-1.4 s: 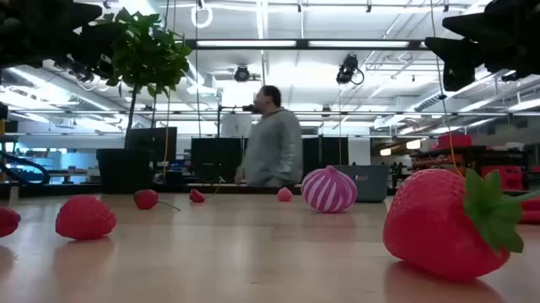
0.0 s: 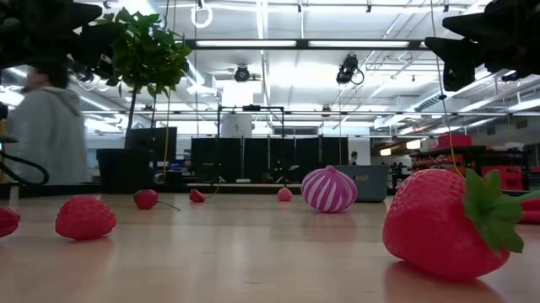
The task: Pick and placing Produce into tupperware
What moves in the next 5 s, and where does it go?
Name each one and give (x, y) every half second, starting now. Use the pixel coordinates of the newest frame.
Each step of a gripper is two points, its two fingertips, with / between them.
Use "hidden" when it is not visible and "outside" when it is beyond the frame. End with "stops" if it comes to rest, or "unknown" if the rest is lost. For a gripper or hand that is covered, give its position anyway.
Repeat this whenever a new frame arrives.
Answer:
robot's left gripper: (121, 28)/(101, 13) (116, 4)/(110, 19) (116, 16)/outside outside outside outside outside outside outside outside outside
robot's right gripper: (442, 23)/(425, 42) (442, 25)/(424, 43) (442, 24)/(424, 43) outside/(434, 3) outside outside outside/(338, 18) (325, 19)/(333, 42) (323, 18)/(332, 42) outside/(306, 20) (354, 24)/(362, 45)

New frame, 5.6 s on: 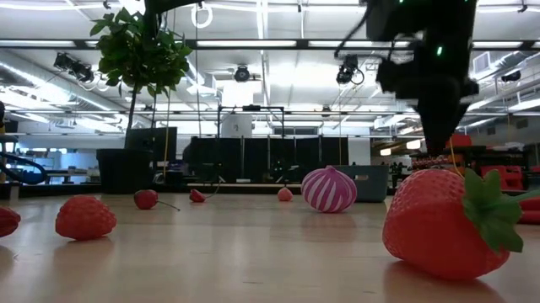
robot's left gripper: outside outside outside outside outside outside outside (200, 19)/(201, 11) (199, 22)/(200, 15) outside (150, 50)/(154, 26)
robot's right gripper: (432, 155)/(440, 151) (432, 193)/(440, 189) (418, 199)/(424, 197) (416, 188)/(417, 188) (339, 116)/(339, 116) (352, 153)/(352, 153) (347, 154)/(354, 155) (332, 131)/(338, 140) outside outside (503, 17)/(483, 57)

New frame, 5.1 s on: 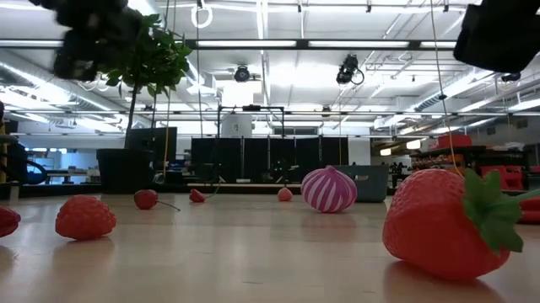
round red fruit: hidden hidden hidden hidden hidden hidden hidden hidden (348, 92) (351, 115) (355, 145)
robot's left gripper: (116, 67)/(125, 43) outside outside outside outside outside (72, 199)/(99, 186) (262, 100)/(276, 81) (344, 95)/(357, 78) (361, 162)/(376, 151) (353, 171)/(368, 162)
robot's right gripper: (487, 23)/(470, 62) (465, 32)/(453, 68) (458, 36)/(448, 69) (458, 35)/(448, 69) (458, 36)/(448, 69) (458, 35)/(448, 69) (437, 40)/(433, 70) (423, 44)/(428, 74) (421, 50)/(436, 79) (491, 30)/(514, 66) (494, 32)/(516, 68)

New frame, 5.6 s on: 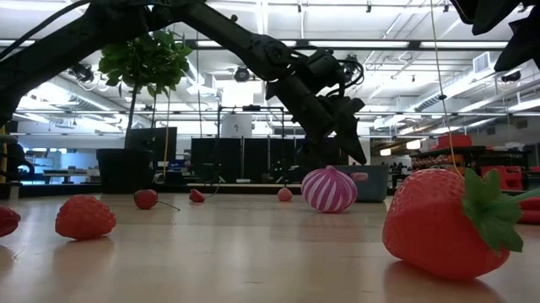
purple striped onion: (329, 189) (329, 189) (329, 189) (329, 189) (343, 190) (379, 192) (418, 194) (410, 182) (377, 133) (371, 126) (374, 159)
robot's left gripper: (350, 172)/(366, 162) (340, 142)/(354, 129) (269, 117)/(270, 102) (259, 70)/(261, 57) (237, 17)/(239, 6) (226, 6)/outside stops
robot's right gripper: (480, 34)/(502, 69) (481, 33)/(500, 69) (439, 66)/(448, 90) (338, 129)/(355, 150) (305, 163)/(322, 179) (325, 187)/(343, 199) (378, 198)/(393, 209) (378, 199)/(396, 210) (325, 127)/(341, 139) (363, 133)/(376, 135) (358, 178)/(370, 178)

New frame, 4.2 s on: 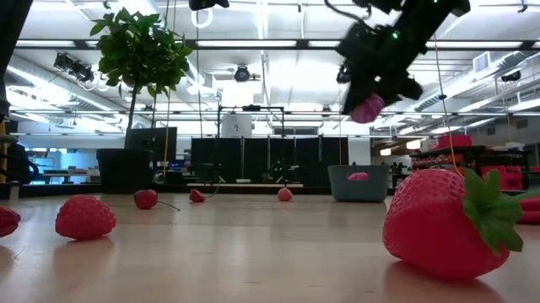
purple striped onion: (365, 106) (375, 140) (374, 172) hidden hidden hidden hidden hidden hidden hidden hidden
robot's left gripper: (226, 7)/outside (227, 6)/outside (227, 6)/outside (228, 6)/outside outside outside stops
robot's right gripper: (343, 114)/(358, 120) (357, 150)/(370, 151) (355, 184)/(366, 183) (350, 169)/(363, 169) (315, 60)/(321, 79) (267, 134)/(278, 140) (266, 147)/(275, 152) (277, 167)/(286, 171) (276, 189)/(286, 192) (278, 198)/(288, 199) (277, 162)/(281, 164)

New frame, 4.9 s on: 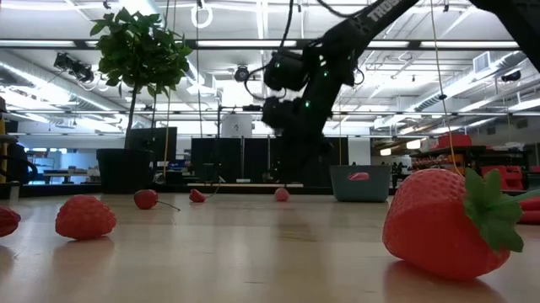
small pink fruit: (282, 194) (282, 194) (282, 194) (282, 194) (285, 194) (292, 185) (322, 167) (342, 160) (347, 162) (353, 164) hidden
robot's right gripper: (279, 178)/(284, 180) (272, 159)/(280, 163) (273, 180)/(286, 182) (274, 193)/(285, 194) (277, 199)/(288, 199) (278, 192)/(283, 192) (326, 165)/(330, 165) (341, 151)/(344, 150) (350, 153)/(355, 153) (350, 170)/(354, 169) (359, 164)/(366, 164)

